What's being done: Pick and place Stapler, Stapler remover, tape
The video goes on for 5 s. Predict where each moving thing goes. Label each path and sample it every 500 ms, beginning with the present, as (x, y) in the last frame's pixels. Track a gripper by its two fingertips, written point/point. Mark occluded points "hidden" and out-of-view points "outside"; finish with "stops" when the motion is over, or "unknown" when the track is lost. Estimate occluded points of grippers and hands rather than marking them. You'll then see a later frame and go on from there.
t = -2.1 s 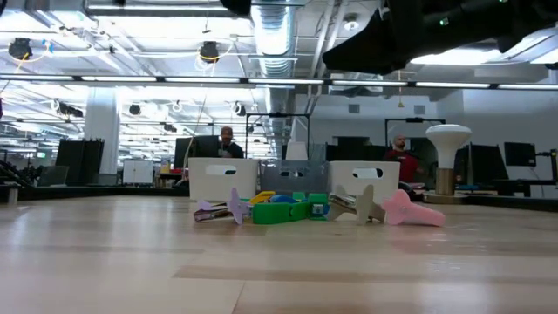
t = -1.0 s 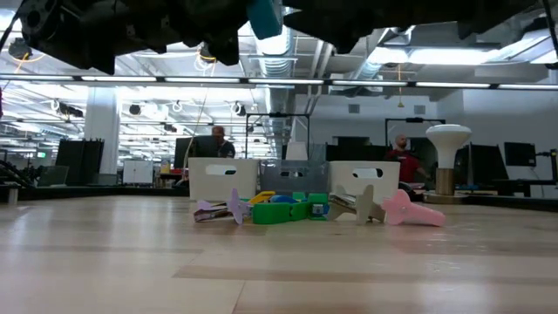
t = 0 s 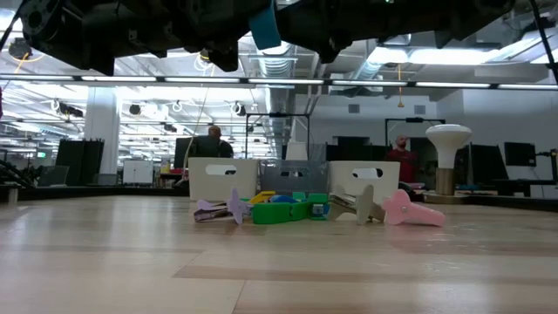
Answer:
blue tape roll: (264, 19) (268, 23) (270, 28) (284, 24) (300, 59) (334, 120) (355, 141) (356, 159) (361, 170) (364, 175) (364, 175)
robot's left gripper: outside (274, 6)/outside (276, 18)/outside (222, 20)/outside (213, 13)/outside stops
robot's right gripper: (262, 29)/(262, 31) (262, 31)/(262, 33) (264, 36)/(264, 38) (278, 35)/(278, 37) (295, 61)/(296, 62) (336, 129)/(338, 129) (359, 143)/(361, 143) (362, 165)/(365, 164) (362, 161)/(364, 160) (361, 171)/(363, 170) (361, 170)/(362, 169)

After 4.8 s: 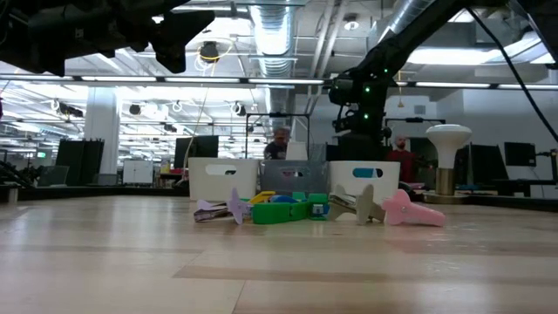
robot's left gripper: (213, 13)/outside (213, 13)/outside (213, 13)/outside (213, 13)/outside (213, 13)/outside (213, 13)/outside (213, 15)/outside (206, 34)/(187, 10) (212, 47)/(196, 23) (236, 129)/(232, 120) (241, 146)/(241, 135)
robot's right gripper: (361, 170)/(362, 169) (361, 171)/(363, 170) (364, 171)/(365, 170) (364, 172)/(367, 170) (363, 172)/(367, 169) (341, 119)/(345, 118) (329, 63)/(331, 66) (364, 100)/(361, 103) (355, 124)/(354, 126) stops

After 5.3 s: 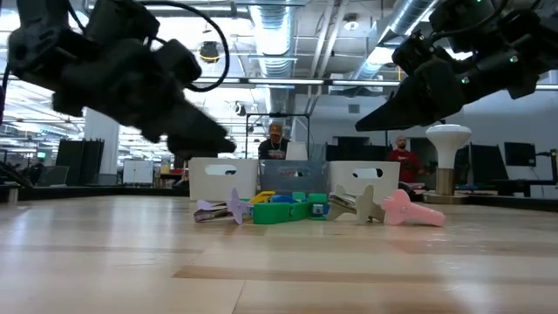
purple stapler: (223, 208) (223, 208) (223, 208) (223, 208) (223, 208) (223, 208) (224, 209) (223, 206) (226, 197) (245, 152) (258, 151)
robot's left gripper: (232, 149)/(222, 136) (208, 166)/(200, 148) (202, 167)/(203, 144) (213, 209)/(219, 193) (204, 211)/(207, 193) (195, 221)/(196, 213) (187, 224)/(187, 223) (193, 220)/(193, 220) (205, 194)/(205, 194) (227, 135)/(227, 135) (248, 141)/(248, 141)

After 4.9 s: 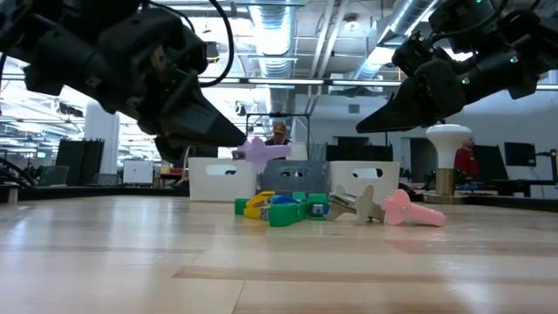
purple stapler: (261, 154) (247, 139) (234, 125) (228, 122) (229, 115) (228, 112) (234, 138) (233, 162) (229, 165) (228, 163) (228, 169)
robot's left gripper: (244, 142)/(244, 142) (243, 99)/(243, 99) (215, 109)/(215, 109) (217, 116)/(217, 116) (217, 110)/(218, 110) (218, 103)/(218, 103) (233, 130)/(233, 130) (232, 154)/(232, 154) (226, 159)/(226, 159) (229, 151)/(229, 151) (236, 160)/(236, 160)
robot's right gripper: (357, 128)/(356, 130) (357, 128)/(356, 130) (356, 120)/(353, 123) (349, 105)/(348, 109) (347, 110)/(347, 114) (349, 114)/(348, 118) (350, 116)/(349, 120) (353, 124)/(352, 128) stops

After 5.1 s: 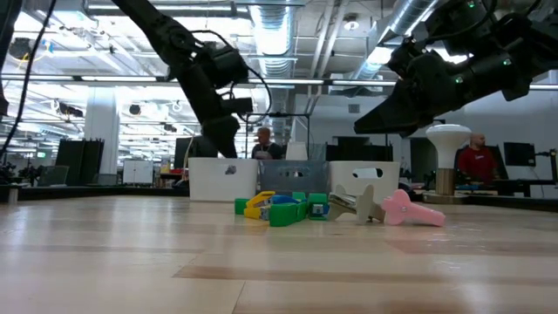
robot's left gripper: (236, 166)/(236, 167) (233, 174)/(233, 174) (234, 174)/(234, 175) (230, 135)/(232, 136) (235, 76)/(236, 72) (219, 82)/(216, 78) (226, 106)/(225, 103) (240, 98)/(238, 95) stops
robot's right gripper: (354, 127)/(354, 131) (355, 128)/(355, 132) (356, 130)/(355, 133) (356, 130)/(355, 134) (357, 132)/(356, 136) (374, 132)/(369, 139) (410, 137)/(402, 149) (404, 162)/(398, 169) (402, 197)/(395, 201) (394, 189)/(387, 194) (395, 194)/(391, 196)

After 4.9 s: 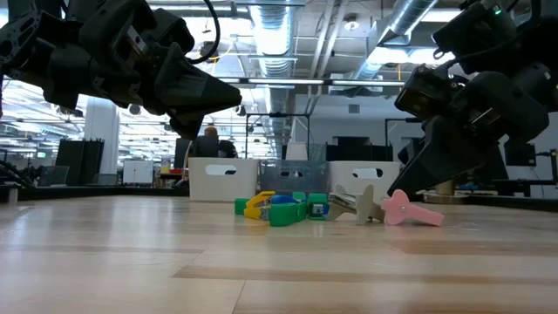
pink stapler: (411, 210) (410, 209) (394, 180) (358, 109) (322, 39) (309, 9) (310, 6) stops
robot's left gripper: (240, 99)/(238, 95) (240, 99)/(238, 95) (239, 99)/(238, 95) (249, 77)/(247, 73) (280, 18)/(279, 14) (294, 11)/(293, 4) (300, 4)/outside (300, 5)/outside (300, 2)/outside stops
robot's right gripper: (395, 192)/(390, 196) (395, 201)/(395, 201) (382, 172)/(381, 172) (335, 70)/(335, 70) (312, 10)/(312, 10) (313, 3)/(313, 3) outside outside outside outside outside/(312, 5)

